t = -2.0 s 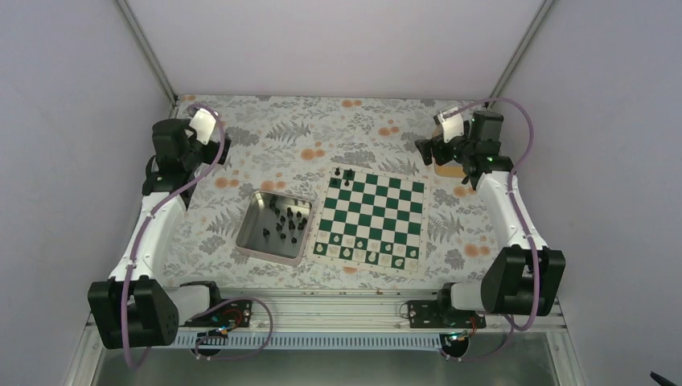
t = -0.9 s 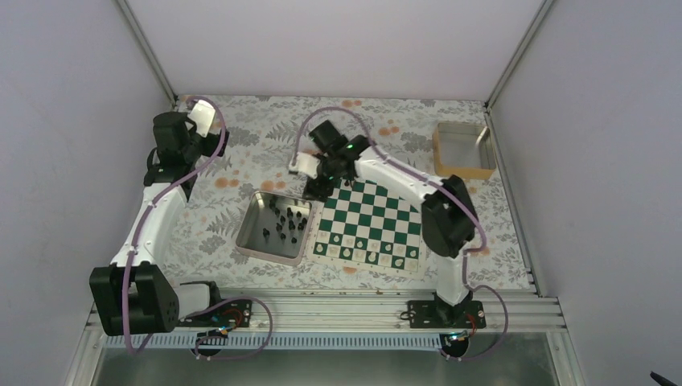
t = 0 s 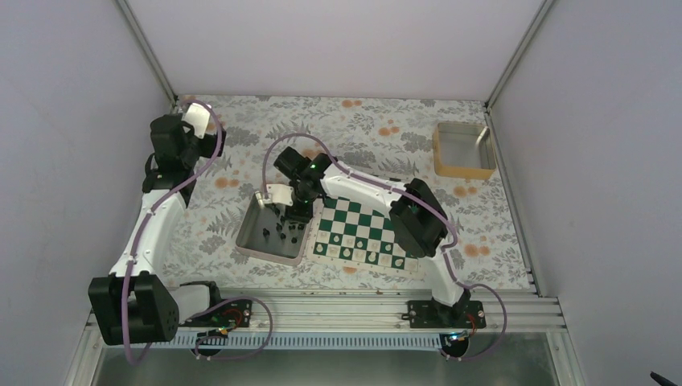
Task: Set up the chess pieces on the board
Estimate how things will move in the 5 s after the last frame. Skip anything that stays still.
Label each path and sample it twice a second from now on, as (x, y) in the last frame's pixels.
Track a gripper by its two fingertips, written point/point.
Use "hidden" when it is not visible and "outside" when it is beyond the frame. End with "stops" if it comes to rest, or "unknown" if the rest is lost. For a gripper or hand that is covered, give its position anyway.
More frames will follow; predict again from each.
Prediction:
black chess piece: (291, 224) (291, 224) (291, 224) (291, 224) (291, 224) (300, 187) (363, 161) (382, 163) (382, 174) stops
robot's right gripper: (289, 224)/(290, 207) (292, 226)/(292, 214) (289, 221)/(289, 217) (288, 222)/(288, 219) (287, 221)/(287, 220) (298, 182)/(298, 181) (364, 155)/(365, 155) (382, 154)/(382, 154) (382, 168)/(383, 167) (384, 174)/(385, 174) (383, 173)/(384, 173)

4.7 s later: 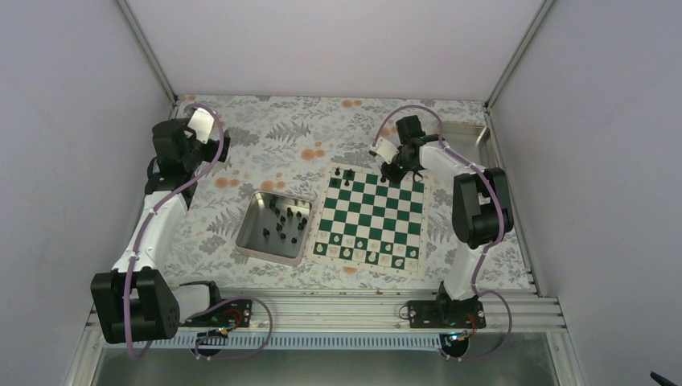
black chess piece: (290, 212) (290, 212) (290, 212) (290, 212) (290, 212) (290, 212) (290, 212) (290, 212) (289, 204) (343, 177) (371, 171)
robot's right gripper: (384, 173)/(384, 173) (383, 174)/(384, 173) (383, 176)/(388, 170) (327, 165)/(331, 154) (296, 206)/(297, 196) (289, 213)/(290, 203) (289, 216)/(290, 205) (288, 214)/(288, 209) (287, 203)/(287, 200) (343, 164)/(344, 162) (372, 166)/(373, 164)

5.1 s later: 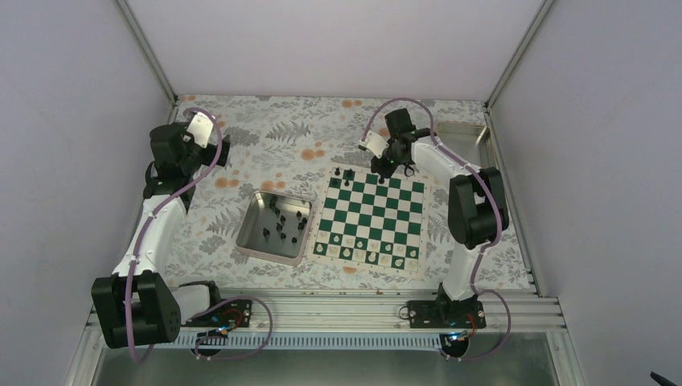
robot's right gripper: (373, 168)/(374, 166) (372, 172)/(374, 170) (371, 171)/(373, 169) (370, 172)/(372, 170) (370, 176)/(372, 173) (367, 176)/(373, 167) (302, 173)/(304, 161) (282, 219)/(282, 210) (279, 232)/(279, 224) stops

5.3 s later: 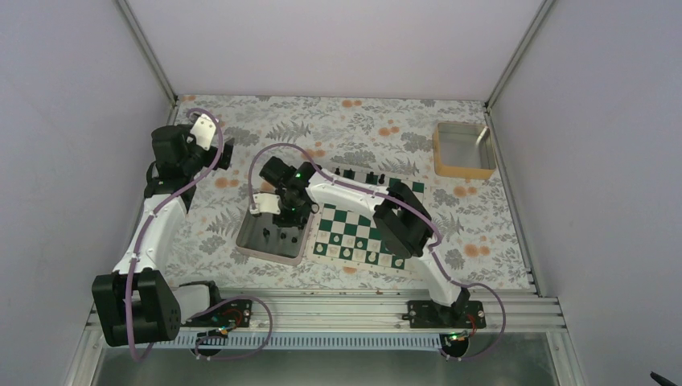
black chess piece: (278, 225) (277, 224) (277, 221) (277, 218) (303, 207) (361, 189) (406, 176) (406, 181) stops
robot's right gripper: (278, 227)/(278, 219) (277, 225)/(277, 216) (278, 226)/(278, 220) (276, 222)/(276, 220) (295, 177)/(295, 175) (370, 158)/(371, 157) (406, 174)/(407, 173) (405, 178)/(406, 177) (405, 181)/(406, 180) stops

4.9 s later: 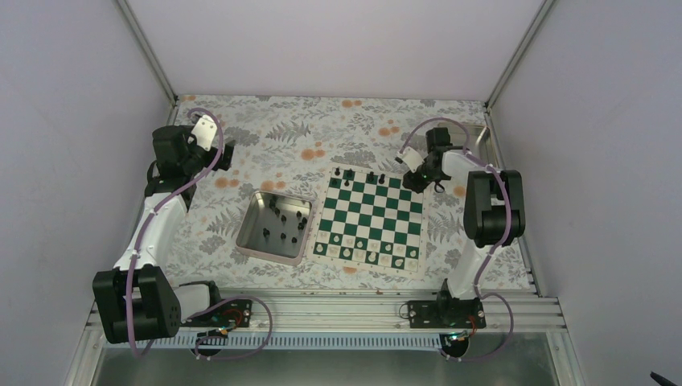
black chess piece: (265, 232) (265, 232) (265, 232) (265, 232) (265, 232) (265, 232) (265, 231) (276, 207) (324, 180) (355, 167) (359, 171)
robot's right gripper: (405, 185)/(410, 181) (378, 149)/(385, 140) (283, 201)/(284, 191) (269, 229)/(269, 218) (266, 234)/(265, 223) (266, 234)/(266, 226) (264, 231)/(264, 228) (274, 205)/(274, 202) (336, 169)/(337, 167) (355, 166)/(356, 164) (359, 169)/(360, 167)

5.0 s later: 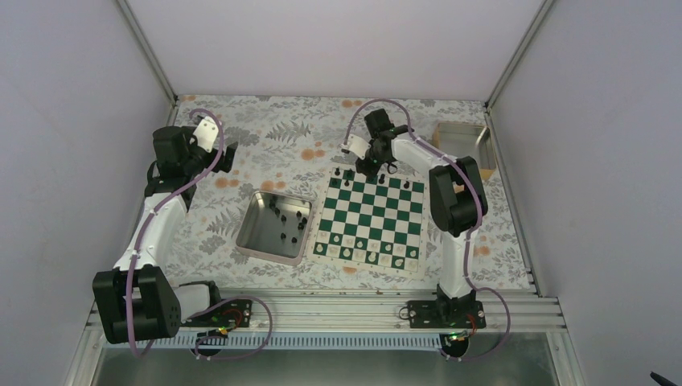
robot's right gripper: (359, 169)/(360, 168) (360, 172)/(361, 170) (359, 175)/(360, 173) (358, 178)/(362, 171) (351, 158)/(356, 149) (289, 192)/(289, 181) (298, 216)/(298, 207) (299, 229)/(299, 219) (299, 230)/(299, 220) (296, 225)/(296, 216) (287, 222)/(287, 212)

